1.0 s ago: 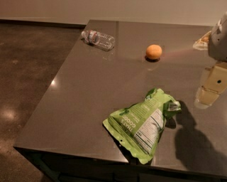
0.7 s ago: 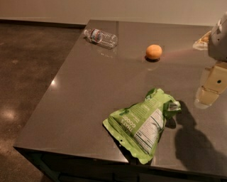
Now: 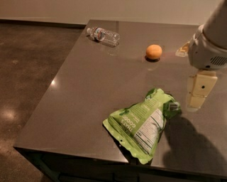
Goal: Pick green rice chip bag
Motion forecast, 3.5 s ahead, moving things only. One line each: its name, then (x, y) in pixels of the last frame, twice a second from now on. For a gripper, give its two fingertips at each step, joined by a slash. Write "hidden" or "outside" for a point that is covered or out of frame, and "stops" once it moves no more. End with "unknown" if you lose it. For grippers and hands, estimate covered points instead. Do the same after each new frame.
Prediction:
green rice chip bag: (142, 124) (142, 124) (142, 124) (141, 129) (138, 129) (137, 118) (138, 102) (139, 86)
clear plastic water bottle: (104, 36) (102, 38) (100, 39) stops
robot gripper: (177, 54)/(191, 109) (164, 66)/(193, 119) (153, 79)/(187, 128) (146, 93)/(174, 132) (147, 97)/(163, 123) (151, 91)/(159, 110) (155, 77)/(162, 96) (159, 64)/(164, 82)

